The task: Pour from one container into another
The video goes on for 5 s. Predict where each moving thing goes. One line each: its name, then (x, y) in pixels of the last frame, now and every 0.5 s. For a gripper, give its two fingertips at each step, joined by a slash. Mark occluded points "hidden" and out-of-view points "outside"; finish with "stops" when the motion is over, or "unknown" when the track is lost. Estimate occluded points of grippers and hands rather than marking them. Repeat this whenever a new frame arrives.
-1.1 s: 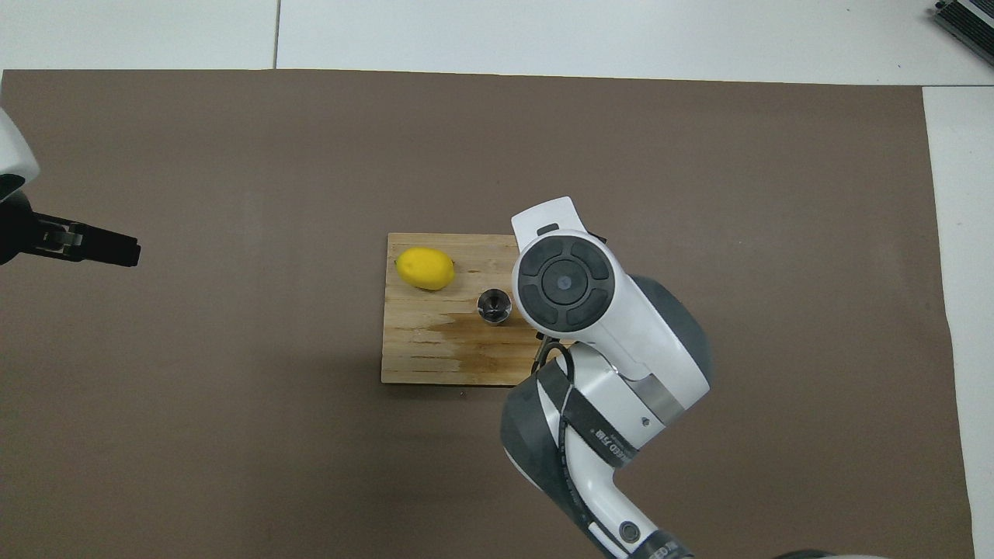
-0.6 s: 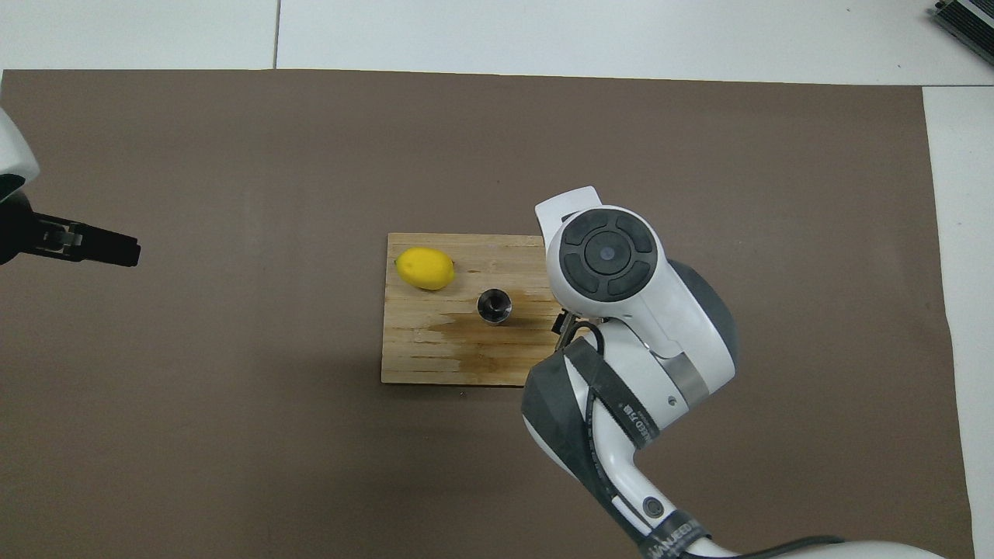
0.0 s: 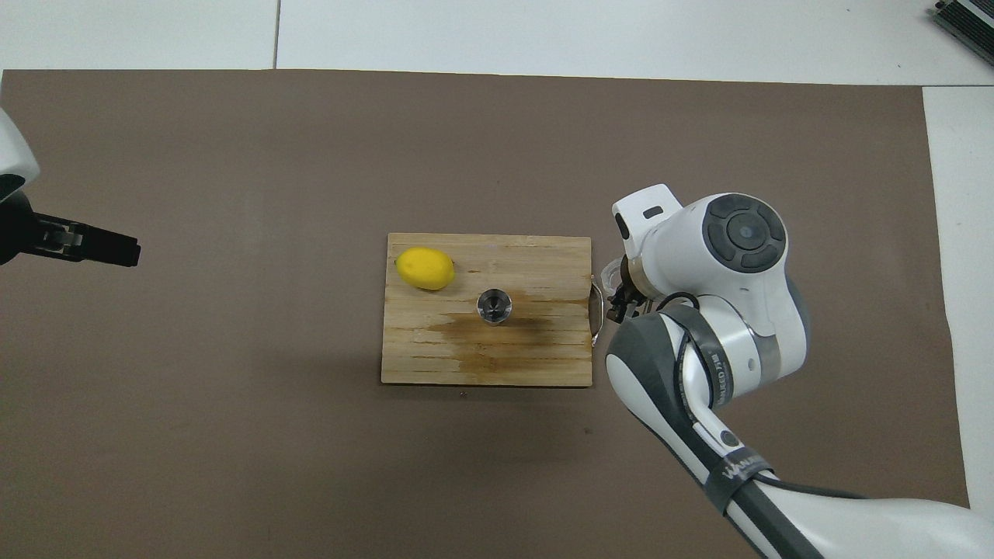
small clear cup: (621, 279) (673, 289) (685, 292) (698, 297) stops
robot's right gripper: (638, 271)/(630, 302) (674, 276)/(670, 307) (693, 281)/(691, 311) (689, 287)/(688, 317) (692, 275)/(689, 328) (702, 259)/(697, 315) (744, 233)/(726, 294) (817, 203)/(778, 262) (843, 207)/(773, 241) (854, 256)/(773, 255) (886, 269)/(801, 258)

